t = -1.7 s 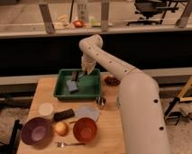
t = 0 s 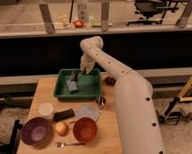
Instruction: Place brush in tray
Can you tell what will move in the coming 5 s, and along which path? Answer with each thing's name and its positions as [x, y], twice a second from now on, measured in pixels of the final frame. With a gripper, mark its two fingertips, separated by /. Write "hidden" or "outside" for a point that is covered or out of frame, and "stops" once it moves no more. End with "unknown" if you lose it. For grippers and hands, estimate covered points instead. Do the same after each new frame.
dish brush with dark handle: [80, 74] [81, 77] [88, 82] [84, 86] stops
robot gripper: [83, 72]/[87, 74] [84, 75]/[88, 77] [82, 73]/[91, 79] [77, 71]/[94, 81] [78, 71]/[95, 80] stops

